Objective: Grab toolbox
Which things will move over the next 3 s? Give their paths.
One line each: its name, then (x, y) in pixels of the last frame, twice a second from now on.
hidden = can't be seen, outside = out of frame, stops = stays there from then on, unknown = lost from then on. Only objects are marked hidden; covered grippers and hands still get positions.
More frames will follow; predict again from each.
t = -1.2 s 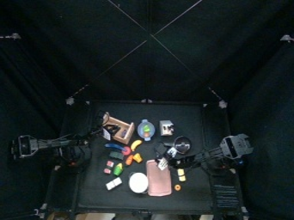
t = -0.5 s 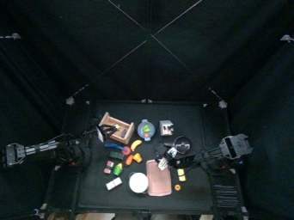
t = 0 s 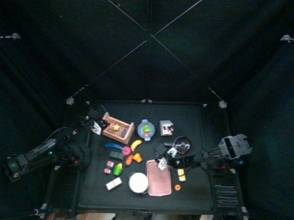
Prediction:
robot's left gripper: (107, 123) (102, 123) (101, 120) (100, 122) (100, 124) stops

